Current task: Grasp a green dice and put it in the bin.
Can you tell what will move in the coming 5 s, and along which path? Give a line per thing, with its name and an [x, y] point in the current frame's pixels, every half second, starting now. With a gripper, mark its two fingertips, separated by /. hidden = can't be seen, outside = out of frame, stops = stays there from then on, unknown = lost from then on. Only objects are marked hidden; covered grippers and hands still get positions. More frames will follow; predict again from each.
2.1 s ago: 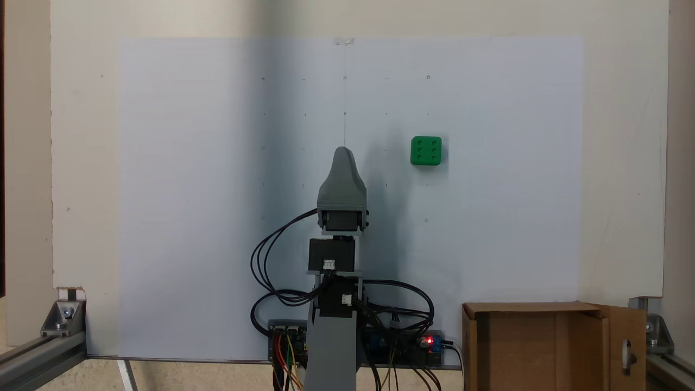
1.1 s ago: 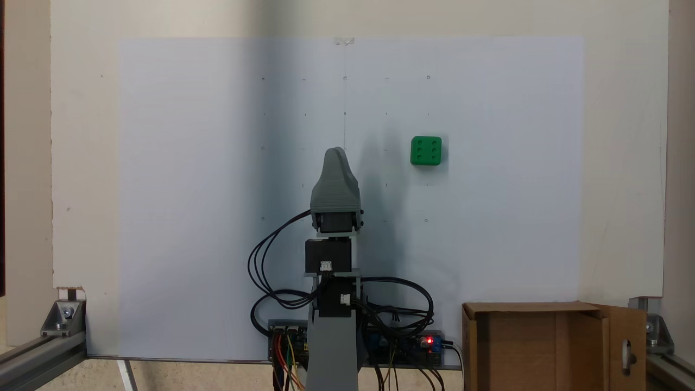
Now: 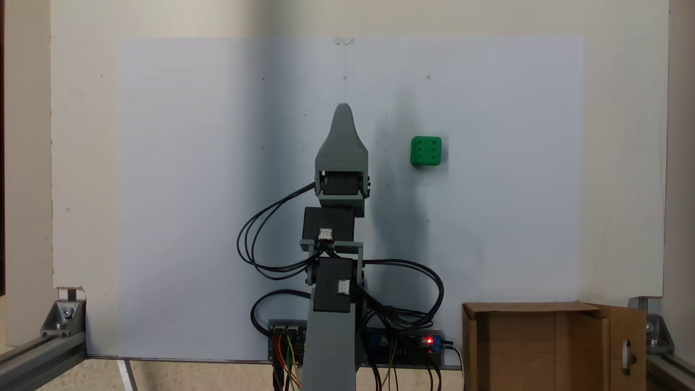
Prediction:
gripper: [343, 99]/[345, 123] [344, 115]/[344, 153] [373, 135]/[362, 183] [407, 123]/[389, 170] [434, 135]/[422, 184] [424, 133]/[423, 184] [418, 132]/[419, 180] [421, 120]/[420, 168] [431, 118]/[424, 165] [429, 119]/[423, 166] [424, 125]/[418, 170]

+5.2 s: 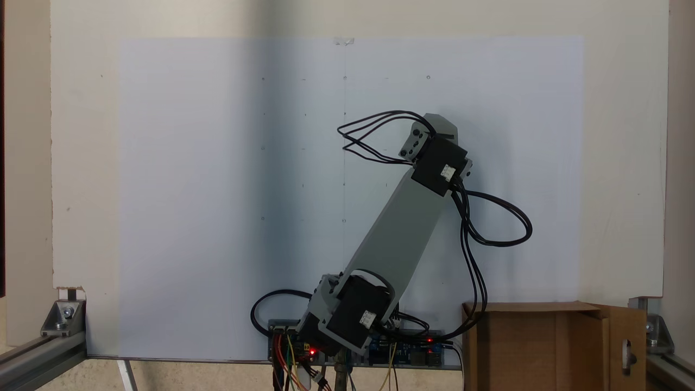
gripper: [427, 121]/[421, 166] [426, 122]/[420, 166] [430, 116]/[423, 159] [430, 116]/[423, 158] [418, 138]/[415, 165] [421, 131]/[417, 161] [424, 126]/[419, 157] [429, 124]/[424, 155] [429, 137]/[425, 158] [431, 135]/[426, 159] [475, 172]/[462, 194]

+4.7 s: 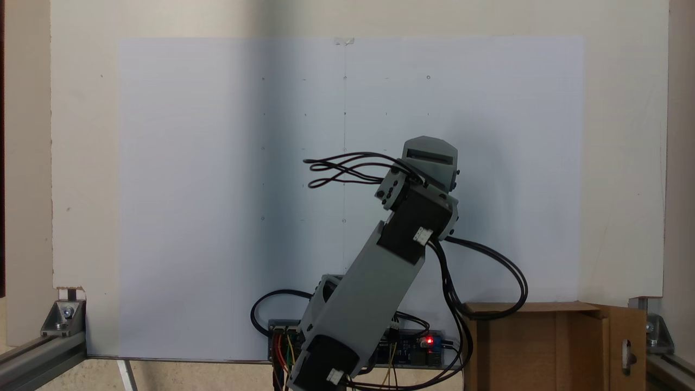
green dice: hidden hidden [532, 320] [539, 346] [552, 334] hidden [541, 331] stops
gripper: [427, 144]/[422, 168] [526, 226]/[505, 242] [578, 339]/[549, 341] [573, 351]/[545, 351] [582, 354]/[533, 354] [596, 306]/[540, 313] [527, 141]/[483, 173] [393, 35]/[379, 86] [293, 30]/[300, 79] [326, 20]/[327, 61] [359, 26]/[355, 52]

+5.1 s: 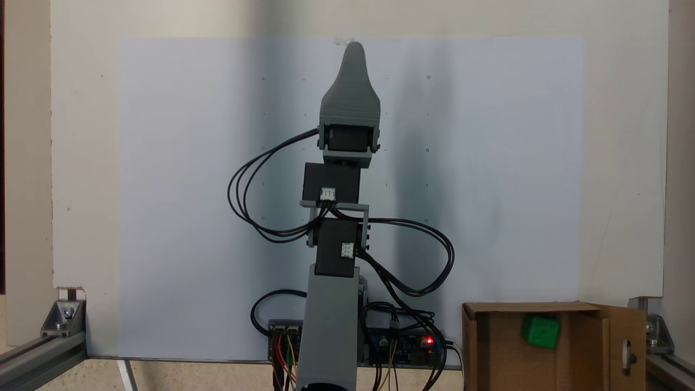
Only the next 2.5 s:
gripper: [356, 32]/[352, 56] [346, 68]/[345, 72] [338, 115]/[338, 113] [338, 147]/[340, 147] [338, 160]/[339, 155] [338, 160]/[339, 156]

